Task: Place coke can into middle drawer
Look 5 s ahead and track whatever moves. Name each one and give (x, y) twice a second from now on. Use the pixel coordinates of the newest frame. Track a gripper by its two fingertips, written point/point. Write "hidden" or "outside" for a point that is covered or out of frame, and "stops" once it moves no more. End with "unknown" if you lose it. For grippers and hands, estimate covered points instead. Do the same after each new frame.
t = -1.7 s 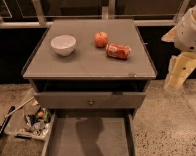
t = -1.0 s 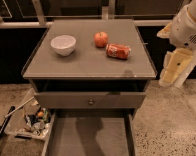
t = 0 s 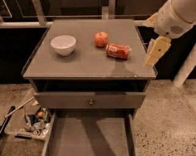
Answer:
robot gripper: (147, 67)/(143, 24) (137, 61)/(135, 21) (129, 58)/(127, 21) (122, 57)/(121, 23) (119, 58)/(118, 26) (118, 61)/(118, 29) (117, 62)/(119, 33) (119, 63)/(122, 36) (119, 60)/(122, 40) (118, 57)/(120, 44) (118, 57)/(120, 44)

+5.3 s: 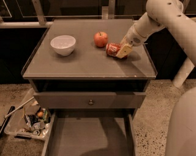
red coke can: (118, 51) (119, 53) (123, 52) (131, 54) (139, 59) (141, 71) (137, 84) (128, 99) (125, 104) (115, 112) (105, 121)
robot gripper: (118, 57)/(120, 44) (119, 59)/(122, 45) (123, 59)/(126, 44) (130, 62)/(134, 45) (138, 68)/(143, 50) (139, 81)/(145, 62) (135, 94)/(142, 76) (127, 107)/(132, 91) (123, 112)/(129, 97) (113, 120)/(118, 104) (103, 129)/(108, 114)

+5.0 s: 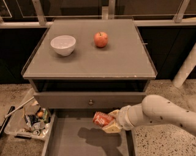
red coke can: (105, 121) (103, 124) (104, 124) (105, 127) (104, 128) (103, 129) (101, 131) (100, 131) stops
robot gripper: (103, 129)/(108, 114) (101, 132)/(107, 118) (102, 131)/(108, 119) (103, 133)/(109, 121) (103, 135)/(109, 123) (101, 136)/(107, 124) (100, 138)/(105, 125) (99, 138)/(105, 126) (99, 139)/(105, 127) (99, 140)/(105, 127) (99, 141)/(106, 127)

